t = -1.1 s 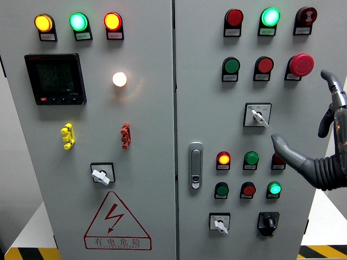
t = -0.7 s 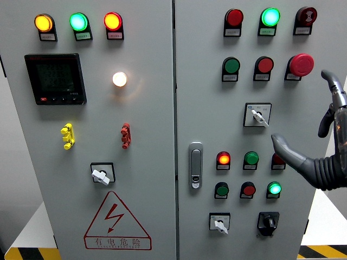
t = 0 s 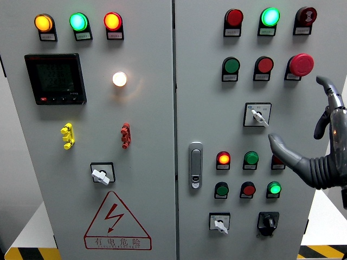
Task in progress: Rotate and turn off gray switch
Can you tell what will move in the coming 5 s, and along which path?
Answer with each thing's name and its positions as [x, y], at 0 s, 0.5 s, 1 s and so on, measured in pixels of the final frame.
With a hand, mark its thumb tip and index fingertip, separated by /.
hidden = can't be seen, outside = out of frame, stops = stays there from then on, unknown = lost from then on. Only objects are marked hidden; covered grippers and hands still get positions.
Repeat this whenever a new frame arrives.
gray robot hand: [271, 135]/[318, 79] [266, 128]/[299, 106] [256, 126]/[284, 117] [246, 126]/[273, 119] [243, 126]/[270, 119] [241, 124]/[268, 120] [244, 122]/[267, 121] [251, 116]/[266, 121] [255, 114]/[266, 122] [258, 113]/[267, 123] [255, 115]/[266, 118]

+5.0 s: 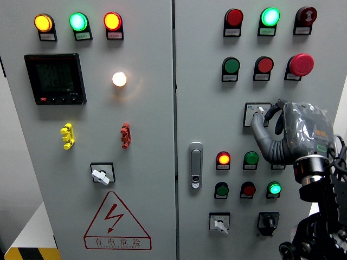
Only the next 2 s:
gray robot hand: [256, 114]/[266, 118] [244, 122]/[267, 117] [240, 126]/[268, 115] [245, 129]/[274, 107] [255, 143]/[290, 95]

